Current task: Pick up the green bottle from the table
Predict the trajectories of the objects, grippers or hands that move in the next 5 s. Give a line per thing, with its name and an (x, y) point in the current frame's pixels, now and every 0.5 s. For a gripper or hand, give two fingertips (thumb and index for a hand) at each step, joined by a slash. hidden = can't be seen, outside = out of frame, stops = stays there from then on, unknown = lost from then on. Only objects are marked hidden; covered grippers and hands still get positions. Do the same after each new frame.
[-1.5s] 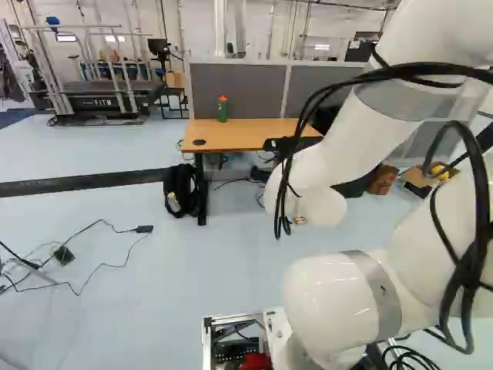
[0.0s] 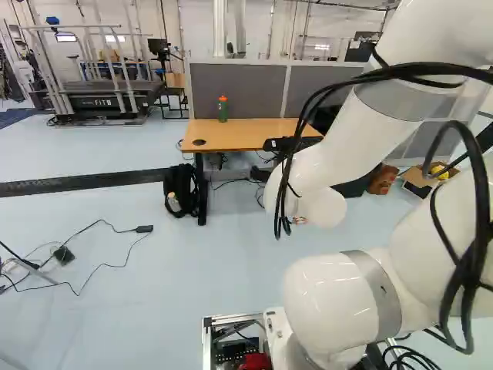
green bottle with orange cap: (223, 109) (224, 111) (226, 113) (228, 116) (238, 119) (242, 123) (244, 128) (246, 133) (250, 138) (253, 141) (253, 142)
robot's right gripper: (252, 165)/(286, 164) (252, 165)/(286, 164) (252, 165)/(286, 164) (252, 165)/(286, 164) (252, 165)/(286, 164) (252, 165)/(286, 164) (252, 165)/(286, 164) (252, 165)/(286, 164) (252, 165)/(286, 164) (248, 161)/(280, 159) (246, 154)/(276, 153)

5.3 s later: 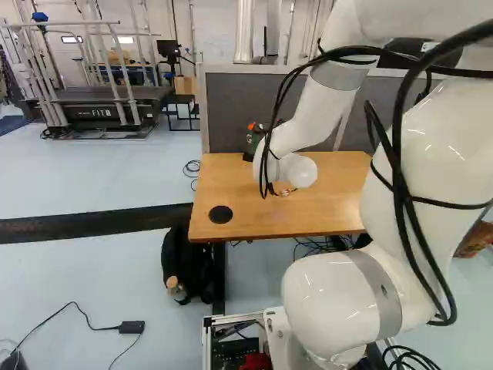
human hand: outside (2, 303)/(47, 296) (4, 297)/(61, 286) (3, 301)/(61, 289) (5, 304)/(65, 291) (15, 289)/(75, 284) (21, 272)/(79, 283) (18, 271)/(78, 288) (17, 273)/(76, 289) (12, 273)/(72, 289) (7, 280)/(68, 294)
robot's right gripper: (244, 151)/(274, 150) (243, 146)/(271, 145) (242, 143)/(269, 142) (240, 139)/(266, 139) (239, 141)/(263, 141) (238, 146)/(261, 146) (244, 145)/(257, 145) (246, 142)/(256, 142) (246, 136)/(257, 136) (247, 132)/(258, 132) (249, 128)/(261, 128)

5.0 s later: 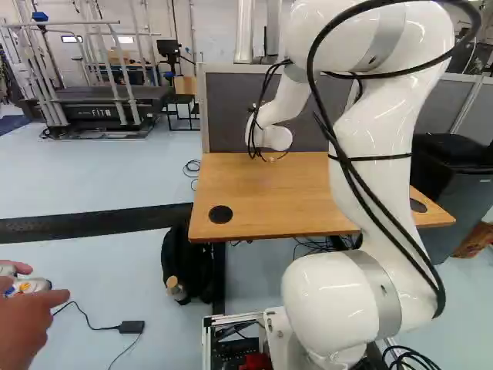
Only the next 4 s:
green bottle with orange cap: hidden hidden hidden hidden hidden hidden (276, 143) (278, 156) (279, 161)
human hand: (7, 280)/(68, 294) (5, 287)/(65, 295) (27, 288)/(65, 295) (20, 290)/(61, 302) (13, 292)/(56, 308) (10, 296)/(56, 312) (7, 303)/(56, 316) (2, 313)/(53, 321) (0, 335)/(46, 332)
robot's right gripper: (249, 128)/(261, 128) (251, 126)/(263, 126) (252, 129)/(265, 129) (253, 131)/(266, 132) (254, 133)/(267, 134) (255, 139)/(269, 139) (258, 150)/(272, 150) (259, 159)/(274, 159) (260, 163)/(275, 163)

